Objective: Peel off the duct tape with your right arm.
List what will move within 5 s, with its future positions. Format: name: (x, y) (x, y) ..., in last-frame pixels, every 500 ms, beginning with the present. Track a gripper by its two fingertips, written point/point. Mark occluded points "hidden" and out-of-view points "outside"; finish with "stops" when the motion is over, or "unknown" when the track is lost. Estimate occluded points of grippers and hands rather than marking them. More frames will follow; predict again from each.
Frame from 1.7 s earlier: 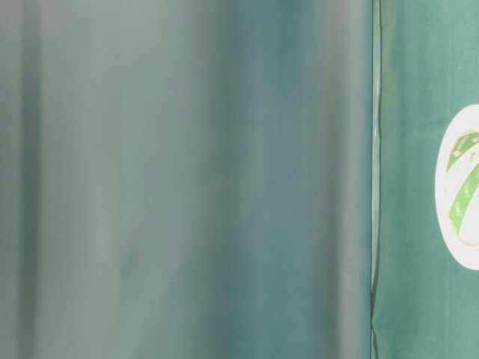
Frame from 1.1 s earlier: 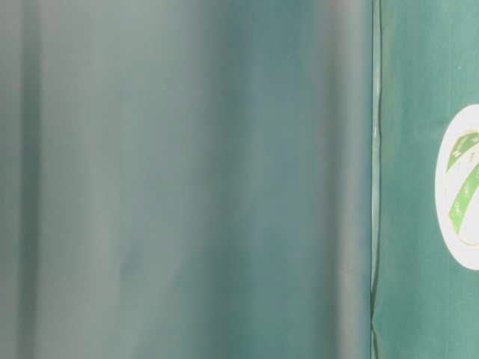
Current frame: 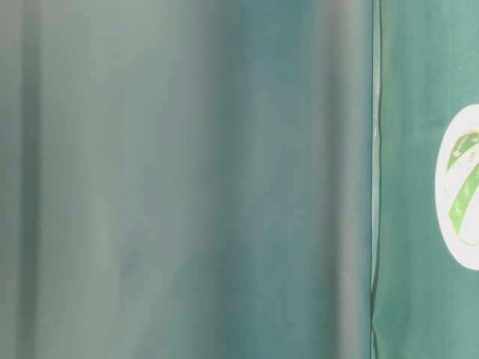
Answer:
white duct tape roll: (468, 187) (468, 187) (468, 187) (468, 187) (468, 187) (468, 187) (468, 187) (468, 187) (468, 187) (468, 189) (456, 195)
left gripper: outside outside outside (215, 199)/(200, 199) (301, 209)/(280, 198) (379, 203)/(348, 191) (451, 187)/(407, 179) outside outside outside outside

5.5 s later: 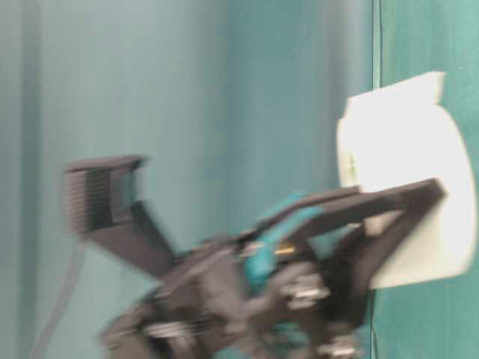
white duct tape roll: (408, 188) (288, 206) (251, 209) (251, 208) (251, 209) (251, 209) (257, 215) (263, 218) (263, 216) (265, 216) (276, 217)
left gripper: (442, 189)/(400, 188) (314, 212)/(287, 207) (275, 215)/(252, 209) (272, 210)/(251, 206) (272, 210)/(251, 206) (272, 210)/(251, 206) (278, 215)/(258, 210) (284, 219)/(263, 214) (285, 219)/(264, 214) (288, 219)/(267, 214) (299, 220)/(277, 214)
right gripper: outside outside outside outside outside (248, 129)/(225, 135) (254, 140)/(230, 140) (249, 143)/(233, 141) (247, 142)/(244, 139) (250, 141)/(246, 138) (257, 137)/(254, 134)

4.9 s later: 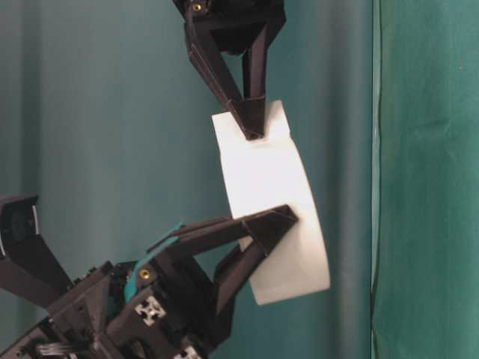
white duct tape roll: (273, 215) (286, 228) (220, 213) (154, 198) (88, 185) (17, 252) (4, 286) (3, 300) (3, 308) (3, 314) (3, 320)
left gripper: (296, 217)/(275, 212) (311, 231)/(288, 223) (226, 220)/(217, 214) (142, 209)/(147, 206) (60, 198)/(79, 198) outside outside outside outside outside outside
right gripper: (255, 138)/(252, 135) (265, 132)/(262, 129) (266, 129)/(263, 126) (267, 125)/(265, 122) (269, 121)/(266, 118) (264, 123)/(265, 119) (268, 125)/(268, 121) (279, 126)/(279, 122) (301, 128)/(300, 125) (361, 121)/(359, 118) (358, 123)/(356, 120)

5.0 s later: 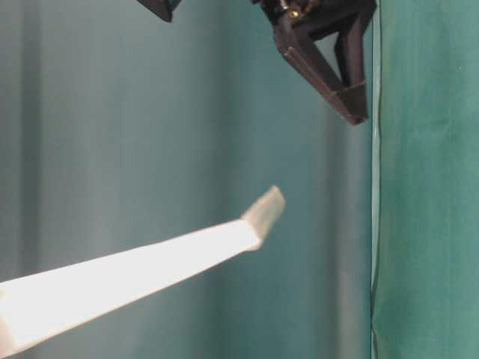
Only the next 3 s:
right gripper: (359, 123)/(357, 120) (299, 79)/(297, 76) outside outside outside outside outside

